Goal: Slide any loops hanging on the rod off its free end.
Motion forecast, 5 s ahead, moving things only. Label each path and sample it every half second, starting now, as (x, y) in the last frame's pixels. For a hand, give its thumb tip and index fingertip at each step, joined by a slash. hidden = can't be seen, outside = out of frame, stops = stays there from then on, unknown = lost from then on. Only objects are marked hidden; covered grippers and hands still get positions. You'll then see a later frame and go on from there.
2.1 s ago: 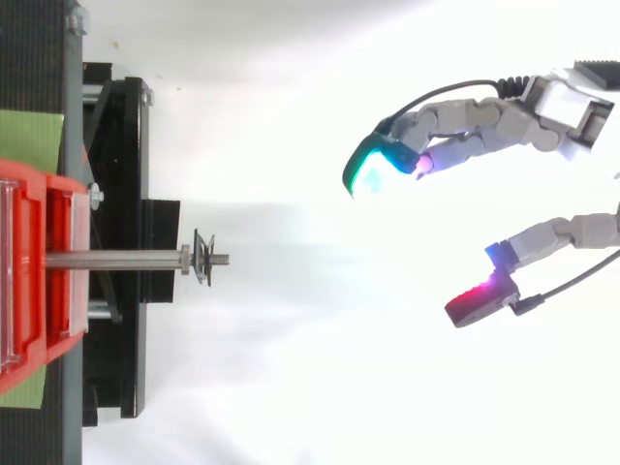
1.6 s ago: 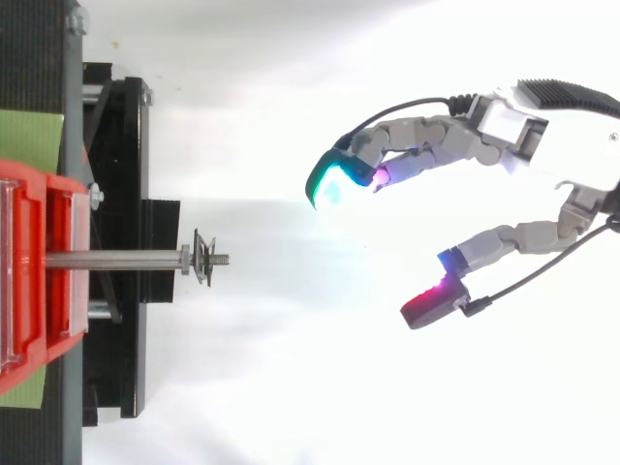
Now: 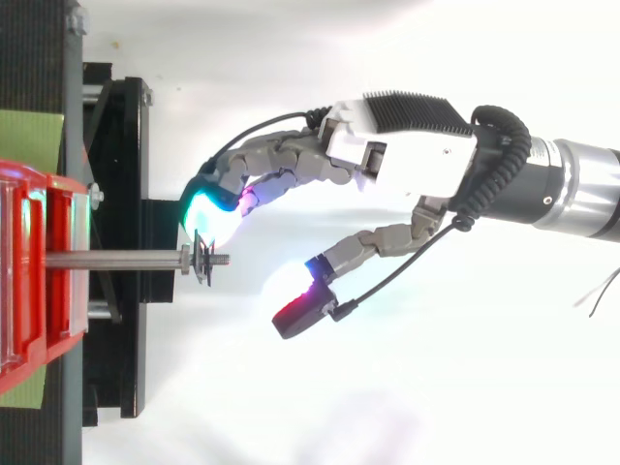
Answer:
black rectangular loop: (199, 257) (199, 257) (199, 257) (199, 257) (199, 257) (199, 257) (199, 257) (199, 257) (203, 258) (206, 259) (209, 265)
black rectangular loop: (204, 260) (204, 260) (204, 260) (204, 260) (204, 260) (204, 260) (204, 260) (205, 260) (208, 261) (211, 261) (215, 268)
black rectangular loop: (210, 261) (210, 261) (210, 261) (210, 261) (210, 261) (210, 261) (210, 261) (211, 261) (215, 263) (219, 263) (228, 271)
robot hand: (270, 314)/(197, 241) (275, 309)/(191, 241) (255, 311)/(166, 244) (239, 325)/(152, 262) (224, 340)/(138, 279) (226, 346)/(136, 287) (235, 339)/(149, 284) (241, 322)/(167, 273) (241, 304)/(184, 267) (233, 294)/(196, 268) (244, 304)/(204, 278)

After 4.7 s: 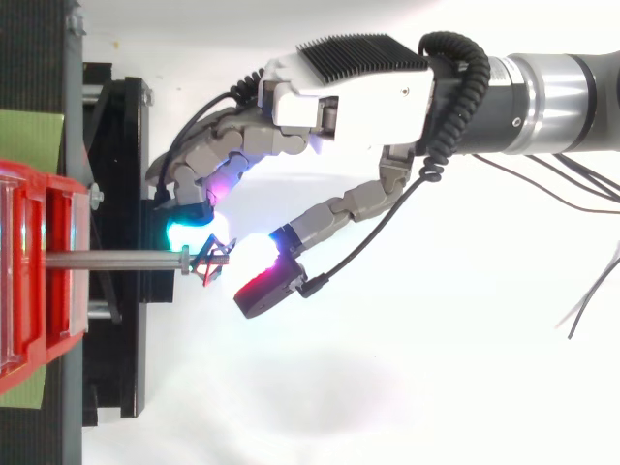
black rectangular loop: (206, 259) (210, 269) (290, 267) (340, 243) (371, 243) (373, 271) (374, 295) (382, 325) (374, 312) (373, 312) (370, 307)
black rectangular loop: (211, 261) (218, 272) (296, 269) (345, 245) (378, 246) (379, 274) (380, 297) (396, 324) (384, 311) stops
black rectangular loop: (219, 263) (233, 276) (307, 272) (354, 249) (388, 252) (391, 286) (389, 303) (415, 328) (407, 319) (416, 318) (417, 315)
robot hand: (232, 294)/(196, 268) (252, 311)/(209, 285) (322, 305)/(281, 280) (365, 282)/(332, 256) (396, 290)/(366, 260) (399, 316)/(376, 300) (395, 333)/(371, 312) (410, 362)/(379, 325) (410, 362)/(382, 327) (413, 365)/(384, 328) (411, 359)/(386, 328)

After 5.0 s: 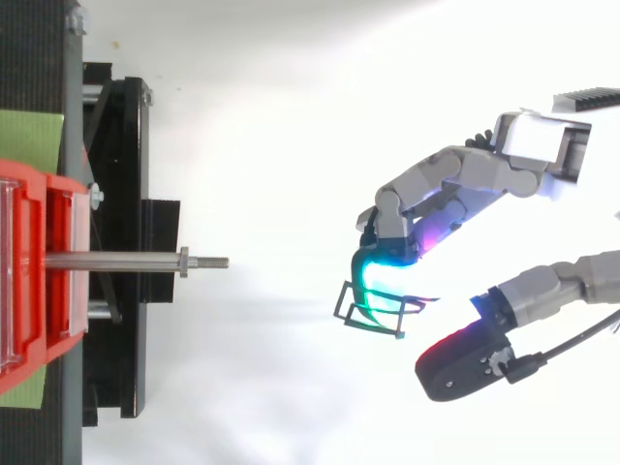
black rectangular loop: (370, 307) (372, 313) (371, 319) (373, 327) (375, 335) (377, 343) (377, 347) (381, 349) (385, 350) (349, 325) (313, 298)
black rectangular loop: (384, 315) (386, 321) (386, 325) (388, 331) (391, 336) (394, 342) (396, 345) (402, 349) (405, 351) (410, 360) (415, 369)
black rectangular loop: (417, 315) (424, 317) (427, 320) (427, 321) (427, 323) (427, 325) (431, 327) (434, 330) (439, 333) (440, 339) (440, 345)
robot hand: (411, 359)/(386, 328) (414, 365)/(387, 331) (413, 366)/(387, 335) (411, 362)/(390, 338) (409, 357)/(393, 342) (408, 353)/(396, 345) (410, 355)/(400, 346) (409, 355)/(403, 350) (414, 367)/(405, 352) (415, 372)/(406, 358) (414, 373)/(408, 365)

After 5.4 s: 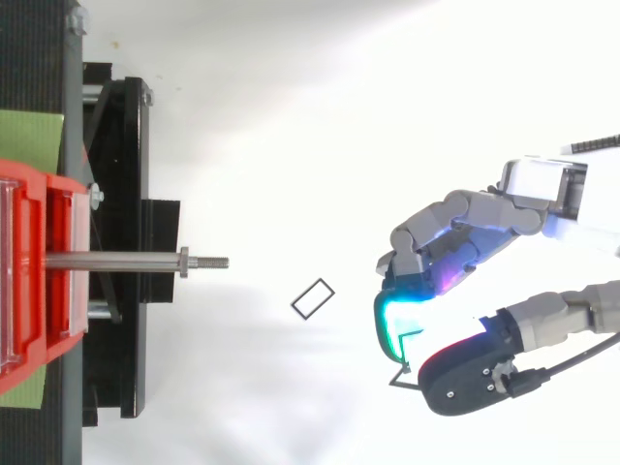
black rectangular loop: (416, 367) (416, 367) (417, 364) (419, 364) (419, 364) (420, 359) (428, 361) (422, 360) (420, 357) (426, 358) (432, 359)
black rectangular loop: (439, 347) (438, 346) (439, 348) (440, 351) (442, 351) (444, 349) (445, 348) (445, 346) (443, 345) (449, 347) (456, 349)
robot hand: (414, 371)/(408, 366) (416, 378)/(408, 367) (423, 389)/(408, 368) (419, 382)/(409, 369) (414, 374)/(409, 369) (418, 382)/(411, 369) (419, 381)/(411, 368) (421, 384)/(411, 368) (414, 369)/(411, 366) (421, 371)/(418, 368) (428, 374)/(426, 371)

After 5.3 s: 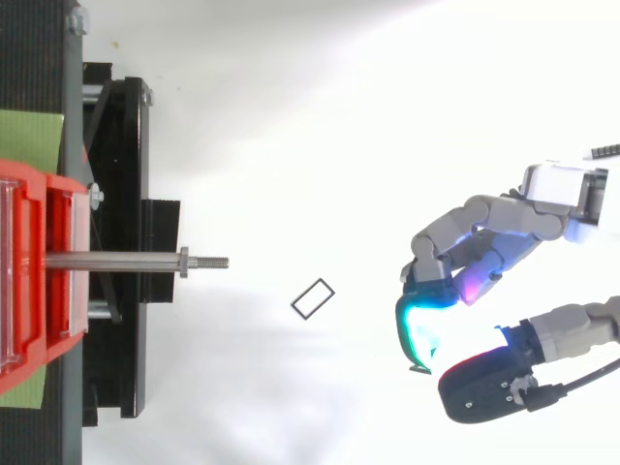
black rectangular loop: (437, 359) (474, 357) (467, 356) (445, 362) (443, 357) (440, 355) (440, 353) (453, 339) (454, 339) (450, 359) (446, 377)
black rectangular loop: (461, 351) (506, 352) (504, 353) (480, 359) (477, 357) (473, 355) (472, 353) (472, 336) (471, 337) (473, 359) (478, 379)
robot hand: (433, 376)/(431, 372) (478, 382)/(471, 373) (475, 392)/(463, 363) (455, 400)/(440, 370) (451, 395)/(440, 363) (449, 396)/(437, 361) (447, 393)/(436, 358) (446, 381)/(441, 341) (443, 383)/(440, 341) (444, 402)/(440, 363) (447, 416)/(443, 383)

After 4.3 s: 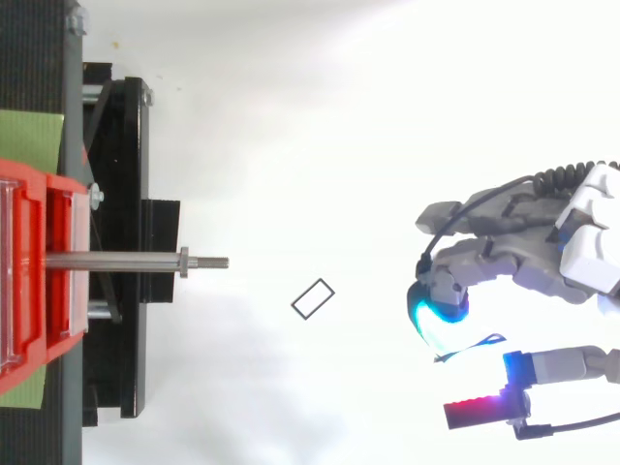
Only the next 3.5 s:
black rectangular loop: (453, 349) (445, 375) (447, 380) stops
black rectangular loop: (471, 347) (477, 377) (480, 381) stops
robot hand: (443, 392)/(439, 352) (446, 416)/(442, 381) (450, 417)/(445, 386) (452, 419)/(446, 390) stops

